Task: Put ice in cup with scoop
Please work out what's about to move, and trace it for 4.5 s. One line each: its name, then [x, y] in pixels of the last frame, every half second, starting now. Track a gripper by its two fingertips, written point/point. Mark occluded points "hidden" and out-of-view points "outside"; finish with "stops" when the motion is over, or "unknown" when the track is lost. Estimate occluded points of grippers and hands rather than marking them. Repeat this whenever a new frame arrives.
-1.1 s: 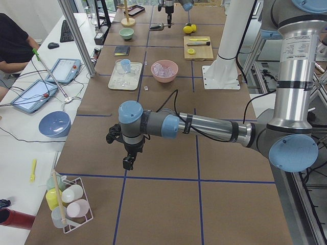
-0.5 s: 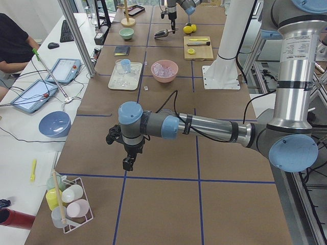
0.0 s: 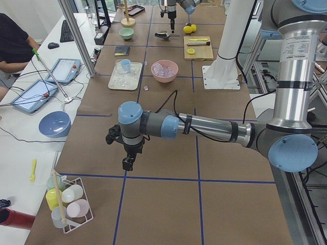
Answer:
robot's left gripper: [131, 169]/[139, 153] [129, 167]/[138, 151] [129, 170]/[139, 154] [133, 174]/[142, 158] [135, 178]/[143, 161] [139, 182]/[147, 165] [140, 183]/[148, 165] [144, 185]/[151, 167] stops
robot's right gripper: [173, 34]/[173, 31] [167, 23]/[166, 19] [165, 11]/[164, 6] [167, 4]/outside [168, 3]/outside [168, 4]/[168, 0] [167, 3]/[167, 0] stops

